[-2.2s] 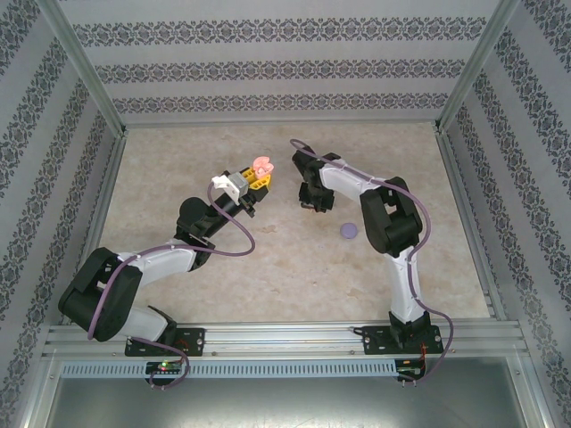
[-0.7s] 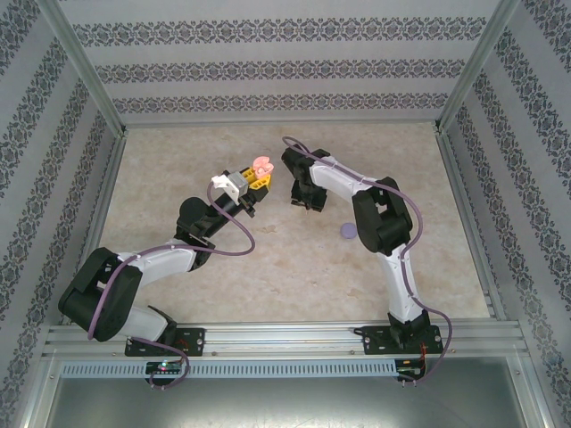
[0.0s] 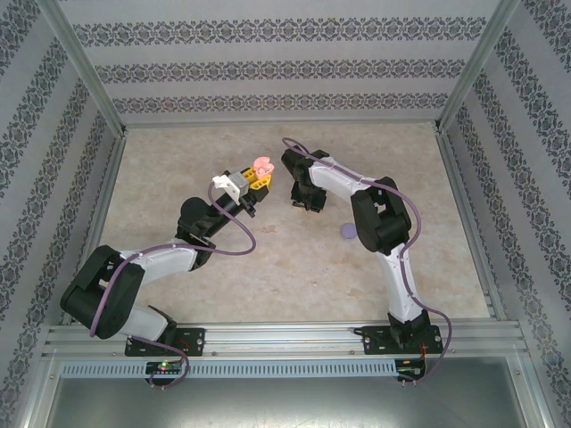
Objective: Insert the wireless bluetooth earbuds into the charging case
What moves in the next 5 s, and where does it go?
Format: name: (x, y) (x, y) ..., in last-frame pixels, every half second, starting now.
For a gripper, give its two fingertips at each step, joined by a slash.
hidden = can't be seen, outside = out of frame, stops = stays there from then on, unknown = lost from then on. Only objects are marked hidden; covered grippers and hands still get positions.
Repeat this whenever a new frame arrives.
pink charging case: (262, 168) (261, 168) (261, 168) (264, 164) (272, 163) (281, 160) (284, 159) stops
robot's left gripper: (265, 170)/(269, 175) (264, 170)/(268, 174) (264, 170)/(268, 174) (267, 166)/(271, 171) (274, 166)/(278, 171) (284, 164)/(287, 169) (285, 162)/(288, 166) stops
robot's right gripper: (304, 207)/(314, 210) (306, 207)/(312, 210) (308, 208)/(312, 209) (317, 178)/(321, 179) (321, 139)/(326, 140) (307, 141)/(312, 141) (298, 148)/(304, 148) (292, 148)/(297, 148) (288, 150)/(294, 149) (288, 151)/(293, 151) (288, 155)/(293, 154)

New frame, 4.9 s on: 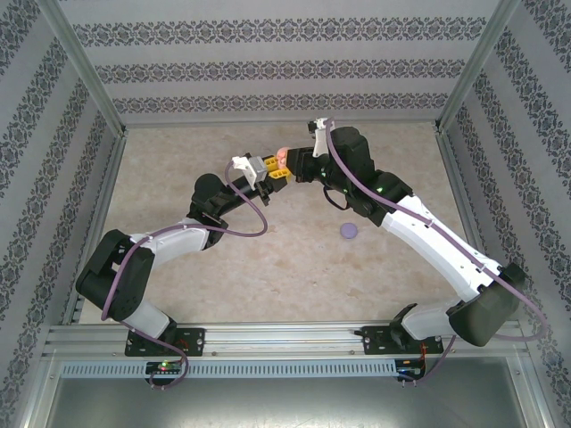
pink charging case: (285, 158) (287, 156) (289, 159) (292, 164) (295, 171) (298, 177) (300, 181) (296, 178) (287, 175) hidden hidden
pink earbud: hidden (292, 158) (294, 161) (296, 166) (299, 173) (302, 179) (304, 183) hidden hidden hidden hidden
robot's left gripper: (289, 162)/(292, 167) (290, 159)/(293, 164) (292, 161)/(294, 166) (295, 172)/(297, 177) (299, 181)/(301, 185) (300, 182)/(302, 187) (302, 185)/(304, 190) (297, 178)/(299, 182) (286, 187)/(289, 189) (288, 204)/(291, 203) (293, 211)/(296, 209)
robot's right gripper: (289, 154)/(293, 154) (294, 143)/(316, 145) (329, 132)/(348, 140) (316, 143)/(331, 150) (298, 146)/(299, 146) (294, 161)/(295, 161) (308, 174)/(308, 174) (335, 156)/(350, 162) (340, 182)/(358, 188) (344, 187)/(362, 194) (343, 188)/(362, 195)

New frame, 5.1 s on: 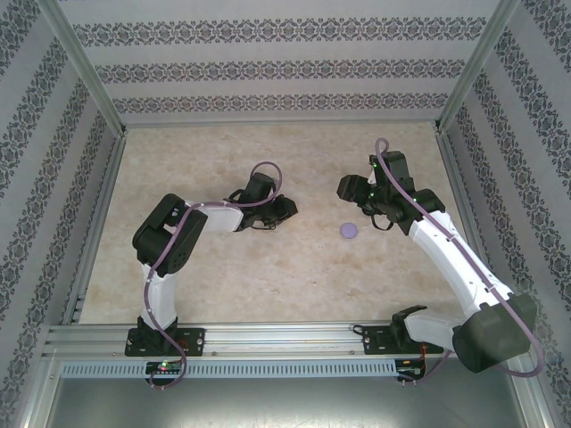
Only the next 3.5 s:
robot's left gripper: (293, 214)/(296, 212) (290, 219)/(299, 211) (258, 223)/(273, 213) (184, 174)/(218, 165) (168, 179)/(204, 181) (159, 200)/(193, 199) (174, 203)/(204, 206) (171, 197)/(201, 199)
robot's right gripper: (343, 188)/(362, 195) (344, 187)/(363, 194) (347, 180)/(375, 190) (363, 174)/(397, 183) (380, 180)/(415, 184) (376, 194)/(408, 197) (370, 198)/(400, 198) (369, 194)/(400, 195)

